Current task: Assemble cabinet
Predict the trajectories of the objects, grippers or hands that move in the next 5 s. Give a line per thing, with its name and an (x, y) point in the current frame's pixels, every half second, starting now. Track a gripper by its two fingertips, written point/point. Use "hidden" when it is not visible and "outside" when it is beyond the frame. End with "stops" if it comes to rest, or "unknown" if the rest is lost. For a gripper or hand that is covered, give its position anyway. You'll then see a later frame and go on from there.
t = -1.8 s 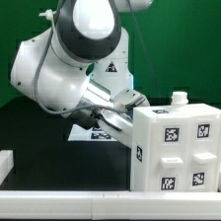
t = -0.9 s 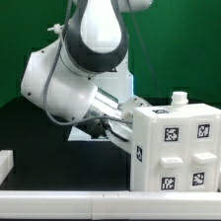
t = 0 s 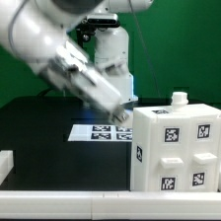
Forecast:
white rectangular cabinet top: (142, 131) (128, 113) (99, 105) (103, 107) (88, 116) (74, 126) (72, 135) (71, 140) stops
gripper: (116, 116)/(125, 120) (106, 101)/(116, 101) (66, 80)/(80, 77) (84, 81)/(101, 76) (59, 89)/(84, 87) (57, 100)/(86, 100) (56, 107)/(86, 109) (56, 112)/(87, 116) (52, 114)/(91, 118) (35, 103)/(81, 105) (44, 108)/(90, 109)

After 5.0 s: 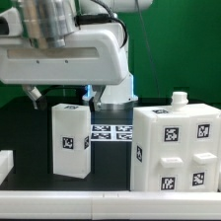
white rectangular cabinet top: (71, 140) (71, 140) (71, 140) (71, 140) (72, 140) (74, 139) (74, 139) (76, 139) (78, 139) (76, 141) (71, 143)
gripper: (44, 108)/(90, 109) (44, 110)/(89, 112) (43, 134)/(86, 136) (39, 138)/(80, 142) (37, 132)/(75, 139) (50, 120)/(89, 127) (56, 126)/(95, 136) (64, 130)/(103, 139) (67, 130)/(99, 138) (67, 131)/(96, 138) (57, 126)/(89, 129)

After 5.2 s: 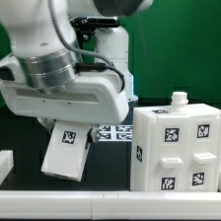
white rectangular cabinet top: (69, 143) (64, 155) (60, 166) (59, 169) (59, 169) (61, 148) (86, 103) (118, 80) (132, 79) (165, 78) (173, 86)
gripper: (60, 137)/(91, 141) (55, 155)/(86, 160) (52, 160)/(82, 166) (47, 158)/(85, 167) (45, 160)/(79, 168) (49, 160)/(75, 166) (66, 99)/(95, 101) (102, 76)/(134, 78) (128, 67)/(164, 71) (149, 69)/(187, 72) (168, 76)/(206, 79)

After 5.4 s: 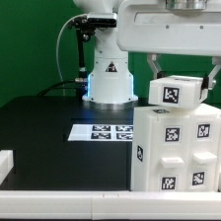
white rectangular cabinet top: (179, 92) (179, 95) (180, 97) (185, 97) (188, 96) stops
white cabinet body with doors: (177, 151) (176, 152) (177, 152) (181, 151) (184, 150) stops
gripper: (165, 83)/(203, 86) (165, 89)/(204, 92) (166, 89)/(202, 92) (184, 88)/(204, 94) (190, 87)/(198, 95) (199, 87)/(193, 95) (194, 70)/(210, 79) (182, 72)/outside (174, 75)/outside (175, 80)/outside (175, 87)/(203, 82)

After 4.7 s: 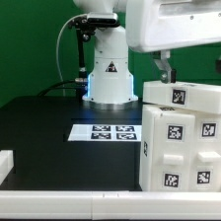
white rectangular cabinet top: (187, 97) (187, 97) (186, 97) (188, 97) (189, 97) (190, 98) (191, 99) stops
gripper: (174, 81)/(219, 73) (179, 93)/(207, 87) (178, 96)/(206, 91) (175, 95)/(209, 93) (172, 93)/(211, 95) (174, 92)/(205, 97) (178, 94)/(196, 98) (177, 81)/(214, 85) (170, 75)/outside (180, 87)/outside (183, 85)/outside

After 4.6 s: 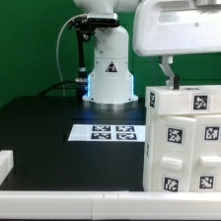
white cabinet body with doors: (186, 151) (186, 151) (186, 151) (186, 151) (186, 151) (186, 151) (187, 153) (188, 153) (190, 153) stops
gripper: (180, 87)/outside (187, 82)/(219, 76) (186, 77)/(200, 71) (204, 93)/(193, 84) (194, 102)/(190, 93) (186, 101)/(195, 95) (176, 100)/(206, 98) (173, 101)/(213, 100) (174, 99)/(215, 101) (183, 99)/(212, 102) (191, 98)/(206, 103)

